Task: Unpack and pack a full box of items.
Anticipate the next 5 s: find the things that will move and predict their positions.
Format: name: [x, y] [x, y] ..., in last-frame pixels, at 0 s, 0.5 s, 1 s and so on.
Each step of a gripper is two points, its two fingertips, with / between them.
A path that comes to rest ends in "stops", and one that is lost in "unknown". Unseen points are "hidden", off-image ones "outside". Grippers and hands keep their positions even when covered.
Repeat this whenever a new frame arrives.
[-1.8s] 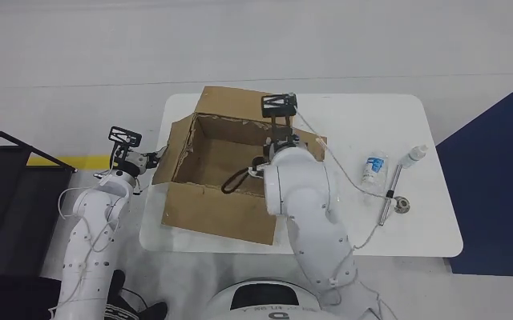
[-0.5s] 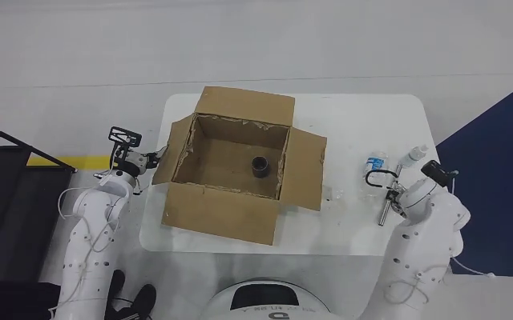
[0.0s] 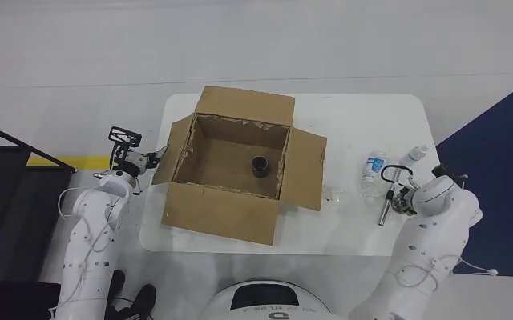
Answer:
round metal flange: [402, 205] [402, 205] [402, 205] [404, 204] [395, 193] [365, 169] [299, 167] [234, 173] hidden hidden hidden
right gripper: [396, 198]/[407, 210] [397, 199]/[405, 209] [398, 200]/[404, 209] [401, 200]/[406, 208] [392, 189]/[395, 198] [363, 162]/[361, 173] [297, 163]/[298, 168] [230, 172]/[240, 168] [229, 178]/[239, 174] [231, 184]/[243, 178] [236, 175]/[256, 169]

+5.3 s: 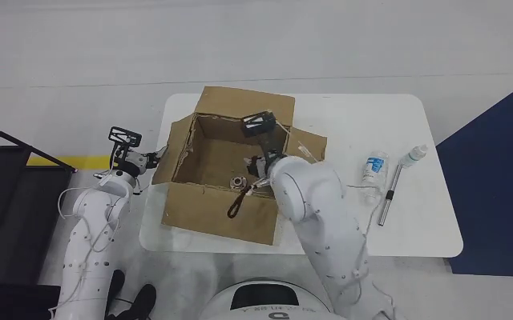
metal rod with black band: [390, 194] [390, 194] [390, 194] [390, 194] [390, 194] [390, 194] [394, 194] [366, 181] [296, 160] [239, 150] [229, 151]
right gripper: [246, 161]/[271, 155] [380, 164]/[398, 172] [384, 194]/[402, 199] [383, 192]/[399, 197] [384, 192]/[398, 197] [387, 192]/[393, 195] [393, 191]/[397, 194] [363, 176]/[362, 183] [293, 157]/[295, 161] [236, 150]/[241, 148] [229, 156]/[235, 153]

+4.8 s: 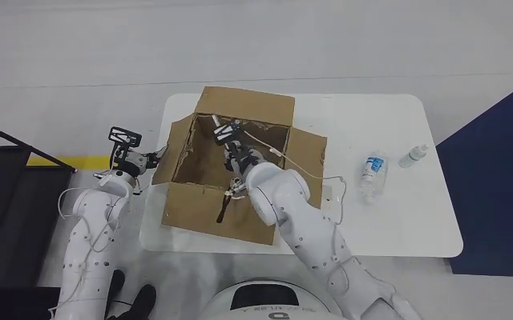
metal rod with black band: [229, 151] hidden hidden hidden [243, 167] stops
water bottle with blue label: [374, 177] [374, 177] [374, 177] [374, 177] hidden hidden [374, 177] [372, 178] [360, 185] [340, 196] [325, 204]
right gripper: [226, 153]/[232, 150] [234, 161]/[239, 158] [236, 165]/[248, 158] [271, 156]/[294, 148] [335, 148]/[360, 149] [347, 160]/[371, 163] [358, 173]/[383, 177] [359, 176]/[380, 182] [353, 181]/[371, 185] [342, 187]/[359, 190] [329, 197]/[345, 199]

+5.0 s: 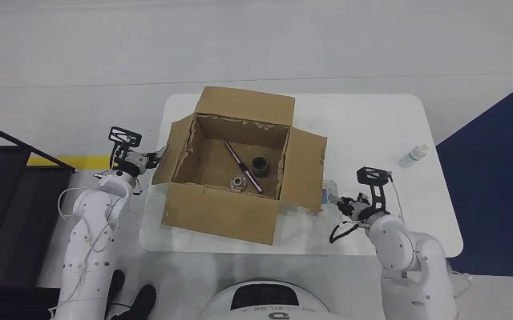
water bottle with blue label: [325, 204] [332, 203] [335, 202] [342, 198] [355, 197] [379, 192] [408, 193] [373, 182] [304, 164] [265, 160] [253, 162]
right gripper: [329, 197]/[345, 199] [325, 206]/[344, 204] [326, 205]/[344, 205] [334, 198]/[341, 205] [354, 193]/[354, 204] [385, 190]/[379, 202] [420, 193]/[408, 206] [385, 181]/[377, 194] [311, 161]/[310, 172] [264, 157]/[267, 165] [248, 155]/[258, 159]

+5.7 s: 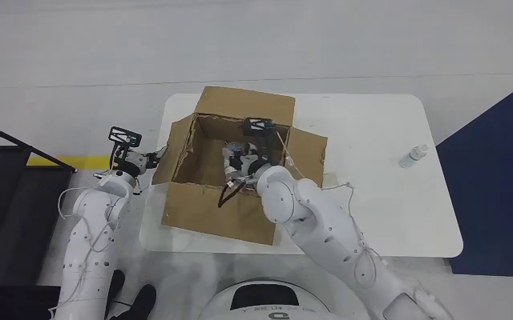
small white spray bottle: [413, 156] [413, 156] [413, 156] [413, 156] hidden hidden [409, 142] [362, 127] [320, 116] [288, 119] [269, 128]
right gripper: [225, 152]/[245, 150] [324, 152]/[352, 158] [386, 150]/[422, 163] [390, 148]/[435, 164] [399, 145]/[438, 163] [405, 149]/[423, 161] [399, 136]/[413, 147] [354, 119]/[368, 123] [312, 110]/[325, 109] [278, 115]/[291, 111] [256, 124]/[274, 116]

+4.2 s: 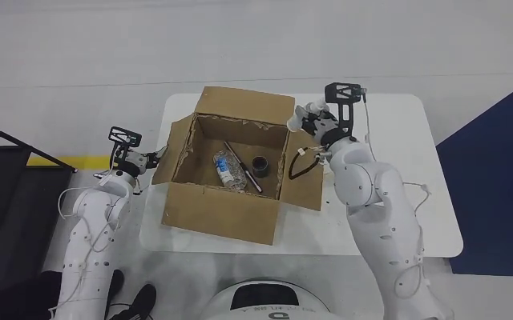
small white spray bottle: [307, 114] [275, 122] [266, 131] [257, 140] [249, 147] [248, 147] [250, 149] [250, 149] [250, 149] [250, 149] [253, 153]
cardboard box: [236, 162] [236, 162] [236, 162] [236, 162] [236, 162] [236, 162] [237, 163] [240, 164] [242, 164] [244, 165] [247, 169]
left gripper: [168, 146]/[166, 153] [168, 146]/[166, 153] [166, 146]/[164, 152] [165, 146]/[162, 152] [163, 149]/[161, 155] [161, 167]/[159, 172] [151, 138]/[152, 145] [174, 148]/[173, 153] [196, 158]/[194, 162] [213, 166]/[210, 169] [218, 172]/[215, 175]
right gripper: [298, 109]/[312, 107] [264, 118]/[277, 114] [251, 128]/[271, 117] [238, 137]/[265, 121] [236, 144]/[269, 126] [279, 146]/[313, 135] [289, 148]/[321, 138] [302, 150]/[325, 148] [315, 153]/[329, 157] [314, 157]/[321, 163] [318, 164]/[324, 167]

